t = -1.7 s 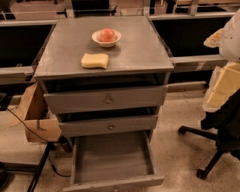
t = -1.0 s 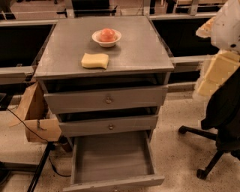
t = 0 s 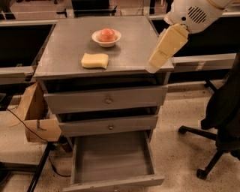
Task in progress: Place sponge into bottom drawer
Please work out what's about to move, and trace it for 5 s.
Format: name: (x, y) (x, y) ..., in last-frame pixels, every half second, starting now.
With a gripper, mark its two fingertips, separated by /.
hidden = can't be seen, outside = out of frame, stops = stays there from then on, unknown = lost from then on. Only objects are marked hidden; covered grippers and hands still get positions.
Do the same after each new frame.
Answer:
robot gripper: (151, 71)/(165, 20) (141, 72)/(158, 23) (130, 73)/(151, 27) (107, 73)/(130, 33) (84, 70)/(108, 37) (81, 69)/(103, 38) (76, 67)/(97, 38) (74, 65)/(92, 41) (76, 68)/(92, 45) (77, 68)/(88, 50) (78, 68)/(85, 55)

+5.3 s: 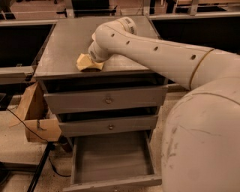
yellow sponge: (91, 62) (94, 62) (102, 64) (118, 79) (129, 108) (126, 108) (115, 125) (106, 143) (104, 151) (103, 153) (100, 156)
robot gripper: (79, 68)/(83, 58) (83, 69)/(86, 59) (91, 72)/(94, 61) (107, 87)/(109, 76) (119, 115)/(121, 105) (117, 115)/(119, 106) (106, 131)/(108, 122) (97, 148)/(99, 140) (95, 154)/(97, 148) (94, 156)/(96, 150) (92, 158)/(93, 152)

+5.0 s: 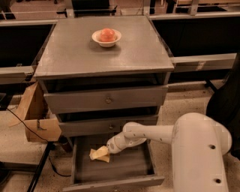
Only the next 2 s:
yellow sponge: (100, 156) (95, 162) (92, 169) stops
robot gripper: (92, 158)/(93, 152) (88, 165)/(89, 159) (85, 171)/(86, 166) stops

